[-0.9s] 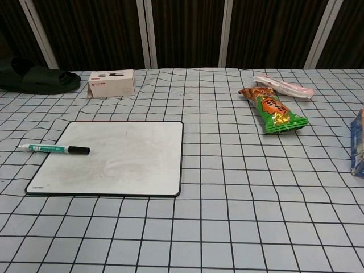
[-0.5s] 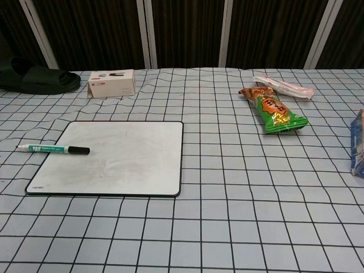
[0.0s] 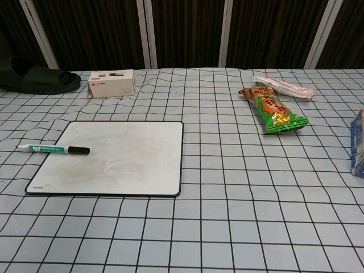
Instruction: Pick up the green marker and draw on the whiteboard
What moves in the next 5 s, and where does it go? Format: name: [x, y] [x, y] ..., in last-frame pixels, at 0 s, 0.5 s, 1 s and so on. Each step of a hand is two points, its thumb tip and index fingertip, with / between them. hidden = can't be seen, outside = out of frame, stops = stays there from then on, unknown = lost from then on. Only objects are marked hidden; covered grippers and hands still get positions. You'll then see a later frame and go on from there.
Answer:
green marker with black cap: [53, 149] [53, 149] [53, 149] [54, 149] [62, 136] [92, 116] [127, 109] [144, 114] [144, 119] [118, 104] [119, 100]
robot hand with orange thumb: outside [20, 147]/[35, 128] [47, 151]/[58, 137] [57, 154]/[64, 144] [66, 141]/[69, 131] [96, 121]/[94, 110] [131, 112]/[126, 101] [148, 117]/[143, 106] [148, 122]/[143, 112] [122, 107]/[118, 97] [123, 104]/[119, 93]

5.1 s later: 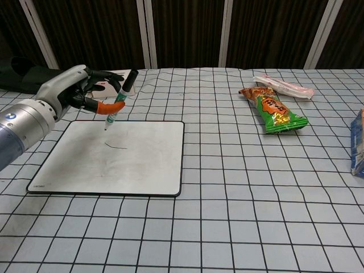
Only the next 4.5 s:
green marker with black cap: [121, 100] [130, 111] [130, 116] [126, 118] [116, 111] [93, 98] [70, 131] [49, 144] [44, 156] [45, 162]
robot hand with orange thumb: [124, 104]/[120, 93] [134, 114]/[129, 105] [134, 119]/[129, 109] [130, 121]/[125, 112] [120, 115]/[115, 104] [97, 103]/[92, 90] [73, 136]/[74, 125] [51, 149]/[53, 138] [41, 161]/[50, 141] outside

